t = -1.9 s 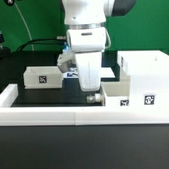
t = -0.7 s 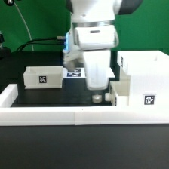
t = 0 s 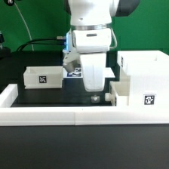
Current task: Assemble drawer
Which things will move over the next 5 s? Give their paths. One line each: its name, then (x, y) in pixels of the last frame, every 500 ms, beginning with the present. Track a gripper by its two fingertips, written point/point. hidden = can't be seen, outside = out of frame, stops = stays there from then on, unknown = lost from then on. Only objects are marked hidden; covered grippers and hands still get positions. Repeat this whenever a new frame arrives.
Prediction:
white drawer with knob: (129, 97) (133, 97) (137, 97) stops
gripper: (96, 101)/(95, 91) (106, 102)/(105, 91) (108, 101)/(107, 91) (78, 92)/(81, 84) (52, 71)/(60, 66) (50, 72)/(63, 67) (34, 65)/(56, 63) (35, 65)/(60, 63) (40, 67)/(63, 65) (43, 70)/(66, 68) (48, 74)/(70, 72)

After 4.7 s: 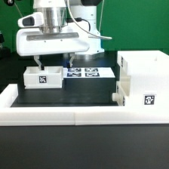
white drawer with knob: (44, 77) (44, 77) (44, 77) (44, 77) (44, 78) (50, 68) (53, 65) (58, 69) (68, 70) (81, 71) (87, 73)
gripper: (43, 70)/(66, 68) (49, 77)/(71, 75) (50, 79)/(71, 78) (58, 79)/(63, 78) (60, 79)/(61, 79) (64, 69)/(65, 69) (66, 63)/(67, 63) (65, 66)/(66, 66) (70, 69)/(71, 68) (70, 70)/(70, 70) (77, 72)/(77, 71)

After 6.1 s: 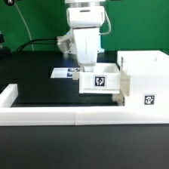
white drawer with knob: (98, 78) (102, 78) (103, 79) (107, 80) (108, 80) stops
gripper: (90, 77)/(90, 76) (92, 76)/(92, 76) (93, 77)/(93, 77) (94, 79)/(94, 78) (96, 79)/(96, 78) (96, 79)/(96, 78) (96, 79)/(96, 78) (95, 79)/(95, 78) (93, 79)/(93, 78) (94, 79)/(94, 78) (95, 79)/(95, 78)

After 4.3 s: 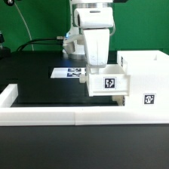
white drawer with knob: (107, 80) (108, 80) (109, 80) (111, 80) (110, 81) (110, 81) (110, 81) (110, 81) (113, 81) (127, 80) (138, 80)
gripper: (94, 79)/(94, 78) (95, 79)/(94, 78) (97, 79)/(97, 78) (98, 79)/(98, 78) (101, 78)/(100, 75) (98, 63)/(95, 59) (71, 59)/(69, 56) (66, 82)/(65, 75) (81, 85)/(81, 76) (96, 84)/(97, 75) (109, 85)/(110, 76)

